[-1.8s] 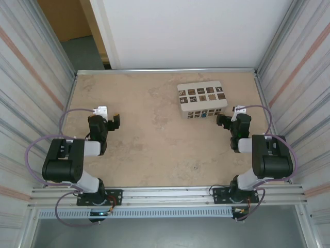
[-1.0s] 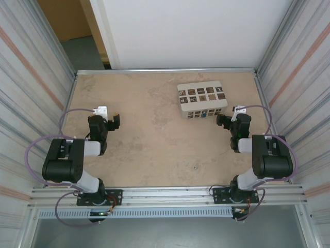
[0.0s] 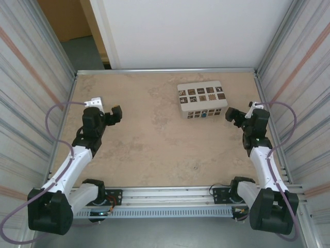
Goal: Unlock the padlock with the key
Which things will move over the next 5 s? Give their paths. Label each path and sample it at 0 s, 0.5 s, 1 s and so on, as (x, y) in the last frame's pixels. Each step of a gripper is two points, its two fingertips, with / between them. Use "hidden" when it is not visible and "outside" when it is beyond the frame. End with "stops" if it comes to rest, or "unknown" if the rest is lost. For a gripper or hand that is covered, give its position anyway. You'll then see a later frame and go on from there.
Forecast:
white tin box with picture squares: (202, 100) (202, 100) (202, 100) (202, 100) (201, 100) (199, 101) (189, 106) (182, 110) (176, 115) stops
small blue padlock: (204, 115) (204, 115) (204, 115) (204, 115) (203, 115) (200, 116) (188, 122) (179, 126) (173, 131) (171, 133) (171, 133)
robot's left gripper: (99, 111)/(117, 107) (127, 115)/(142, 111) (153, 108)/(167, 105) (168, 103)/(181, 99) (179, 104)/(191, 101) (179, 104)/(191, 101) (168, 107)/(181, 103) (158, 110)/(172, 107) (153, 113)/(166, 109) (152, 113)/(165, 109) (151, 111)/(164, 107)
robot's right gripper: (231, 110)/(248, 115) (223, 106)/(235, 114) (221, 98)/(231, 106) (218, 94)/(227, 102) (213, 94)/(223, 101) (212, 96)/(222, 102) (200, 105)/(212, 110) (188, 117)/(201, 120) (182, 124)/(195, 126) (181, 124)/(195, 126) (184, 123)/(199, 126)

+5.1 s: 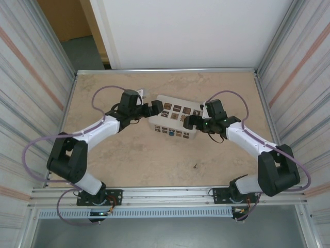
small metal key with ring: (195, 167) (195, 167) (195, 167) (195, 167) hidden hidden hidden hidden hidden (184, 130) (174, 128)
robot's left gripper: (149, 110)/(162, 107) (138, 123)/(152, 121) (137, 145)/(150, 142) (135, 148)/(148, 145) (134, 148)/(148, 145) (134, 148)/(148, 145) (134, 148)/(148, 145) (134, 147)/(148, 143) (142, 135)/(153, 134) (149, 126)/(157, 129) (159, 125)/(165, 129)
robot's right gripper: (185, 124)/(201, 126) (192, 135)/(206, 137) (193, 158)/(205, 157) (194, 166)/(202, 165) (194, 167)/(199, 166) (194, 168)/(197, 168) (196, 167)/(196, 167) (195, 157)/(195, 157) (192, 143)/(192, 143) (186, 132)/(186, 132) (176, 129)/(176, 129)

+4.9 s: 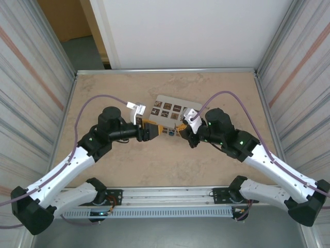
small metal key with ring: (175, 127) (169, 131) (170, 131) (168, 127) (167, 123) stops
robot's left gripper: (157, 125)/(163, 129) (166, 127)/(170, 130) (169, 128)/(170, 129) (169, 127)/(170, 128) (168, 125)/(168, 125) (165, 121)/(165, 121) stops
robot's right gripper: (178, 128)/(178, 128) (172, 133)/(172, 133) (172, 132)/(173, 132) (172, 132)/(172, 132) (173, 128)/(176, 123) (170, 122)/(172, 116) (165, 126)/(167, 121) (165, 126)/(166, 124) stops

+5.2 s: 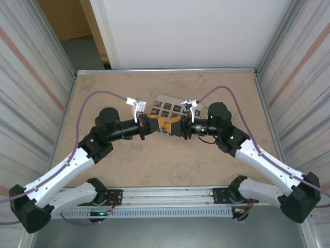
robot's left gripper: (164, 121)/(164, 121) (164, 121)/(164, 121) (158, 119)/(162, 123) (146, 132)/(157, 135) (148, 138)/(160, 140) (153, 140)/(164, 139) (158, 138)/(168, 138) (159, 134)/(165, 135) (164, 134)/(170, 134) (167, 135)/(172, 135) (166, 134)/(169, 134)
robot's right gripper: (165, 125)/(166, 124) (165, 125)/(165, 125) (171, 128)/(171, 128) (179, 125)/(179, 125) (180, 124)/(180, 124) (179, 123)/(179, 123) (174, 125)/(174, 125) stops

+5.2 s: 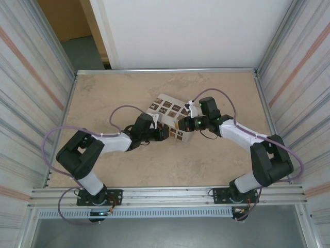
robot's right gripper: (176, 126)/(176, 126) (184, 134)/(184, 134) (180, 148)/(180, 148) (175, 148)/(175, 148) (173, 144)/(173, 144) (174, 140)/(174, 140) (173, 139)/(173, 139) (171, 137)/(171, 137) stops

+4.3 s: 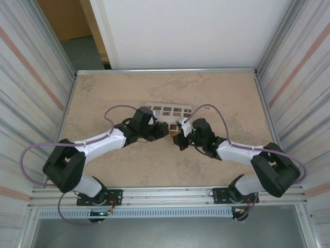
robot's left gripper: (167, 134)/(169, 133) (167, 134)/(170, 133) (167, 133)/(170, 132) (165, 130)/(168, 129) (166, 130)/(168, 129) (169, 136)/(171, 135) (172, 140)/(174, 139) (168, 138)/(173, 136) (153, 140)/(158, 137) (147, 147)/(151, 143) (152, 145)/(155, 141)
robot's right gripper: (172, 136)/(172, 136) (171, 136)/(171, 136) (170, 134)/(170, 134) (167, 130)/(167, 130) (167, 130)/(167, 130) (171, 136)/(171, 136) (174, 140)/(174, 140) (174, 142)/(174, 142) (175, 145)/(175, 145) (173, 146)/(173, 146) (171, 148)/(171, 148)

